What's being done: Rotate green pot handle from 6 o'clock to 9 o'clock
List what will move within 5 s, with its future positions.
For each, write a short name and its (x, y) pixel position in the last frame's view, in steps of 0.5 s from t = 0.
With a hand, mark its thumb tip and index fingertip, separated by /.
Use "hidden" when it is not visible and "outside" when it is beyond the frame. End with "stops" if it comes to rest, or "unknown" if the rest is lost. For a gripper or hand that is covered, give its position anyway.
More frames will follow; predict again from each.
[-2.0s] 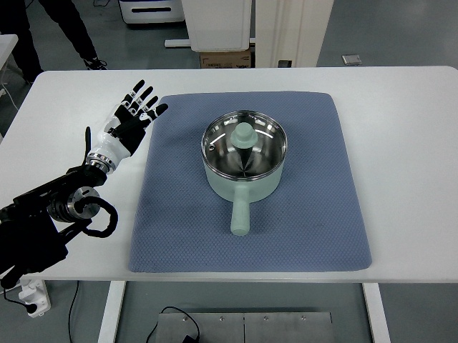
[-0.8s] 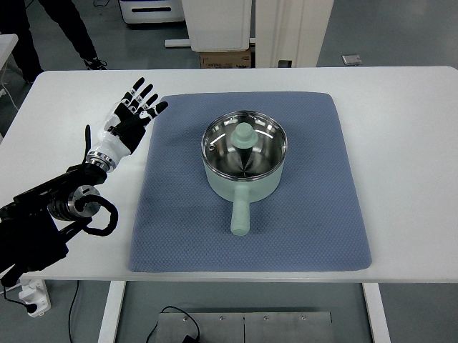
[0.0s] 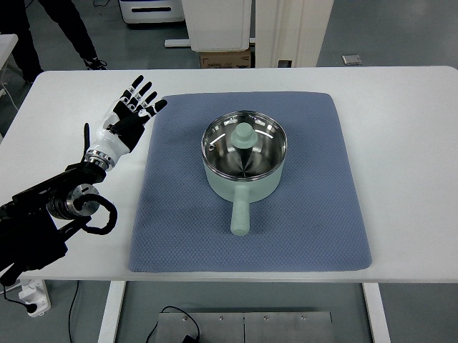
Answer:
black and white robot hand: (165, 102)/(156, 93) (159, 90)/(155, 85) (154, 39)/(161, 15) (175, 72)/(203, 12) (194, 165)/(258, 85) (215, 236)/(305, 175) (221, 255)/(315, 223) (218, 257)/(308, 246) (222, 261)/(309, 265) (220, 254)/(306, 260) (212, 247)/(293, 253)

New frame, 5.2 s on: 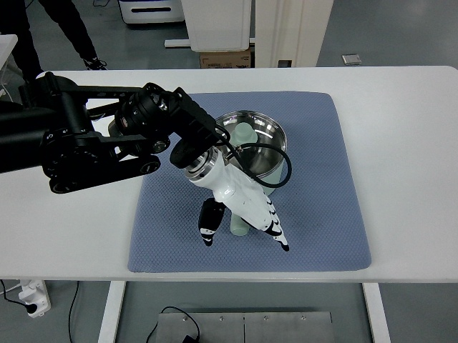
green pot with lid: (244, 163) (242, 163) (236, 163) (229, 161) (225, 157) (223, 153) stops
black and white robot hand: (209, 244)/(288, 249) (198, 248)/(274, 252) (171, 244)/(245, 248) (145, 234)/(218, 235) (130, 221)/(202, 218) (123, 206)/(191, 200) (119, 197)/(186, 188) (125, 208)/(194, 199) (160, 246)/(240, 231) (196, 202)/(256, 178) (202, 75)/(210, 59)

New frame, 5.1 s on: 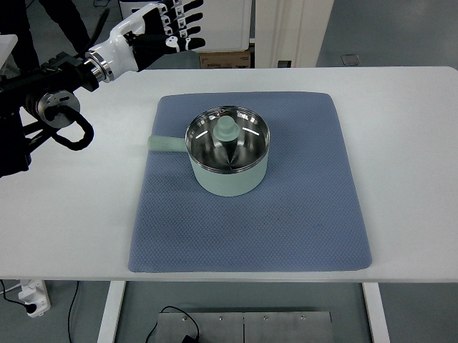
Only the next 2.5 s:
black and white robot hand: (203, 43)/(199, 29) (189, 58)/(180, 46) (174, 74)/(161, 64) (161, 84)/(145, 76) (162, 86)/(148, 79) (166, 82)/(152, 76)

